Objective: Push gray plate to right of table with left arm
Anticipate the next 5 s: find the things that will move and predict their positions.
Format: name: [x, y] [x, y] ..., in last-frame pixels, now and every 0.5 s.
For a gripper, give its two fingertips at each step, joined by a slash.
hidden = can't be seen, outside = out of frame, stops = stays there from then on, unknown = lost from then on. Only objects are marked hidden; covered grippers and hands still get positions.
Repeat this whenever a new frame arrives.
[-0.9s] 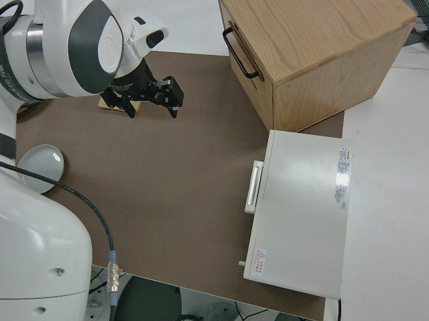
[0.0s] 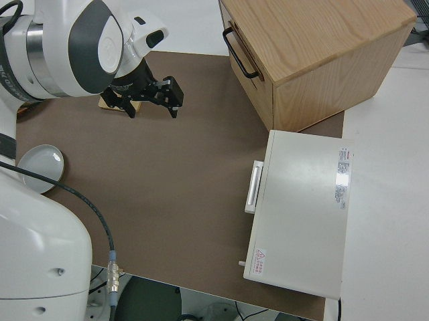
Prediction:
gray plate: [41, 169] [41, 169] [41, 169] [41, 169] [41, 169] [41, 169] [41, 169] [41, 169] [41, 169] [41, 169] [67, 171]
left gripper: outside outside outside outside outside [12, 163]/[7, 174] [20, 165]/[14, 177] [23, 167]/[17, 177] [27, 169]/[20, 177] [26, 167]/[23, 172] [50, 169]/[48, 173]

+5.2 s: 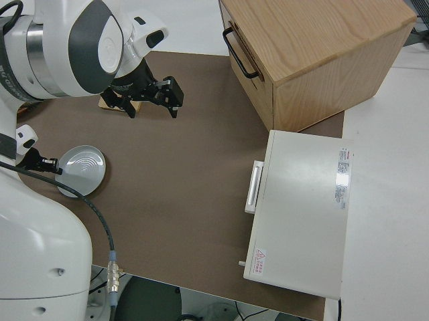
gray plate: [80, 171] [111, 172] [135, 173] [154, 175] [169, 177] stops
left gripper: [62, 170]/[61, 174] [92, 171]/[91, 175] [114, 174]/[113, 178] [133, 177]/[132, 181] [143, 177]/[139, 180] [130, 167]/[114, 170] [106, 155]/[83, 157] [65, 139]/[43, 141] [24, 123]/[3, 126] outside outside

